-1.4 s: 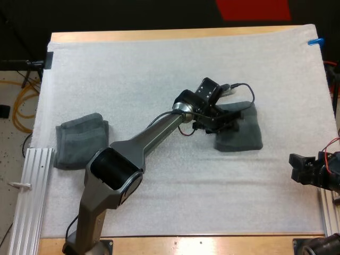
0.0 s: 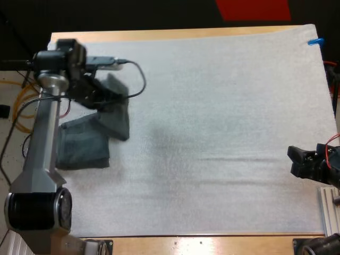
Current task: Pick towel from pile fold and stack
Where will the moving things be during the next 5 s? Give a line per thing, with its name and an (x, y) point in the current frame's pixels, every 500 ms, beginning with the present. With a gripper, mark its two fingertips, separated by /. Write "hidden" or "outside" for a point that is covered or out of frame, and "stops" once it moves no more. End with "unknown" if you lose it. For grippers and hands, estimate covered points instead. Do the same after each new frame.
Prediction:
folded dark gray towel: (110, 107) (91, 125) (83, 127) (80, 131) (81, 135) stops
robot's left gripper: (114, 103)/(115, 103) (93, 117)/(94, 117) (76, 123)/(77, 123) (45, 127)/(64, 124) (69, 138)/(87, 134) (71, 117)/(88, 112) (83, 121)/(98, 115) (64, 99)/(82, 94) (75, 101)/(96, 100) (80, 109)/(101, 110) (60, 129)/(84, 131)
robot's right gripper: (288, 151)/(316, 142) (287, 151)/(315, 141) (283, 149)/(310, 139) (273, 154)/(297, 142) (254, 162)/(268, 144) (254, 162)/(268, 144) (254, 162)/(268, 144) (254, 161)/(270, 143) (253, 141)/(274, 128) (304, 113)/(332, 107) (335, 129)/outside

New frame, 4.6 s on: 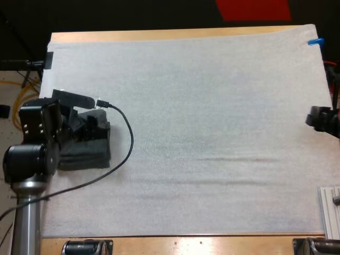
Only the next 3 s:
robot's left gripper: (79, 110)/(100, 111) (58, 139)/(82, 141) (58, 193)/(83, 195) (63, 212)/(87, 213) (67, 179)/(90, 180) stops
robot's right gripper: (314, 112)/outside (339, 138)/outside (338, 182)/outside (330, 182)/outside (318, 179)/outside stops

